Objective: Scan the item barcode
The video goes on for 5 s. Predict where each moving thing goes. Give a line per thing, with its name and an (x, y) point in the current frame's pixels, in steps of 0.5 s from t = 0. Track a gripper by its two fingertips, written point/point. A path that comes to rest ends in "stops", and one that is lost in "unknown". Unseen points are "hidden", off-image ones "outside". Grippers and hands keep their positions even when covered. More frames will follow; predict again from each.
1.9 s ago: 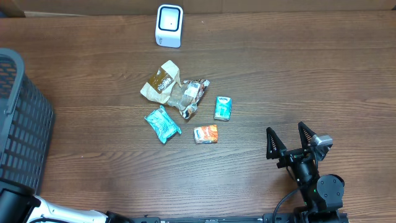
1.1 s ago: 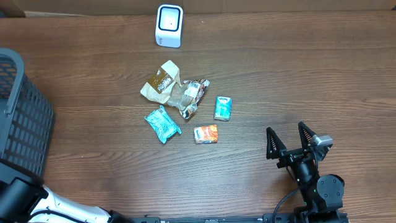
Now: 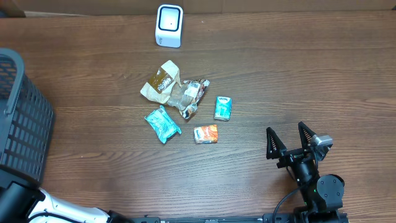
jar with green lid: hidden hidden hidden hidden hidden (115, 87) (124, 100) (132, 111) stops
robot's left gripper: outside outside outside outside (48, 49)/(67, 39) (104, 85)/(122, 80) (116, 96)/(132, 93) (117, 106)/(145, 102) (81, 89)/(116, 83) (63, 104)/(95, 96) (65, 103)/(97, 95)

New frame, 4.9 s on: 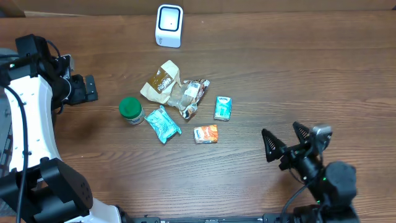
orange tissue pack: (206, 134) (206, 134) (206, 134) (206, 134) (206, 134) (227, 111) (245, 110) (248, 115) (246, 116) (245, 118) (243, 120)
robot's right gripper: (265, 131)/(293, 123) (252, 98)/(278, 99) (216, 122)/(233, 124) (211, 130)/(220, 131) (213, 135)/(215, 136) (228, 116)/(228, 116) (254, 113)/(257, 116) (252, 101)/(263, 103) (251, 117)/(257, 117) (248, 113)/(255, 114) (248, 121)/(255, 122)

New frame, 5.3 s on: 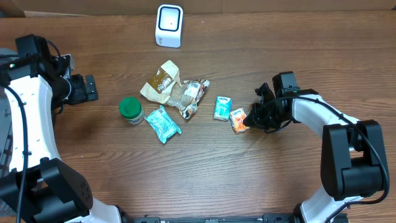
orange tissue pack: (239, 121) (242, 90) (224, 74) (192, 74) (197, 50) (184, 7) (170, 9) hidden hidden (278, 77) (288, 100)
robot's right gripper: (246, 123)/(246, 123) (248, 93)/(248, 93) (230, 79)/(230, 79) (201, 80)/(201, 80) (205, 79)/(205, 79) (189, 4)/(189, 4) (176, 20)/(176, 20) (176, 23)/(176, 23) (214, 17)/(214, 17) (281, 73)/(281, 73) (289, 105)/(289, 105)

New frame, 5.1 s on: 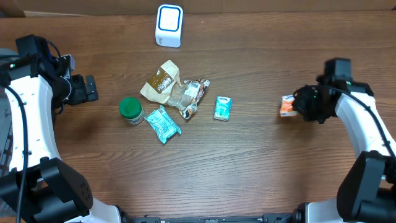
small teal tissue pack: (223, 108) (223, 108) (223, 108) (223, 108) (223, 108) (225, 108) (225, 108) (225, 108) hidden (230, 94) (228, 84)
robot's right gripper: (295, 108)/(295, 108) (291, 107)/(305, 119) (289, 69)/(312, 85) (226, 90)/(237, 93) (205, 117)/(205, 117) (217, 116)/(217, 116) (231, 93)/(237, 94) (215, 105)/(220, 105) (220, 117)/(223, 117) (241, 87)/(243, 88) (229, 92)/(239, 96)

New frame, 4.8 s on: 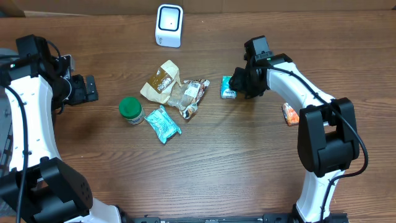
small teal tissue pack: (229, 87) (227, 79) (225, 71) (223, 64) (224, 61) (224, 58) hidden (168, 17) (170, 12) (193, 9) (258, 44)
robot's right gripper: (231, 88)/(241, 91) (229, 91)/(235, 93) (230, 96)/(231, 96) (227, 67)/(227, 67) (227, 63)/(227, 63) (227, 71)/(227, 71) outside (176, 13)/(176, 13) (180, 18)/(180, 18) (190, 4)/(190, 4) (278, 50)/(278, 50)

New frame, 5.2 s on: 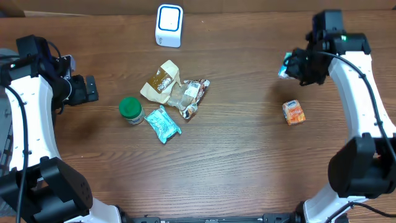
small teal tissue pack: (288, 66) (316, 105) stops
brown and beige snack pouch: (174, 90) (174, 90) (174, 90) (174, 90) (181, 90) (213, 86) (221, 82) (215, 92) (212, 103) (214, 90) (217, 63)
robot's right gripper: (292, 75)/(292, 75) (293, 97)/(316, 113) (264, 50)/(291, 58) (185, 83)/(189, 84) (186, 103)/(187, 103) (200, 100)/(217, 98) (215, 73)/(216, 73) (204, 81)/(210, 82) (188, 97)/(204, 95) (211, 131)/(227, 128) (229, 79)/(246, 77)

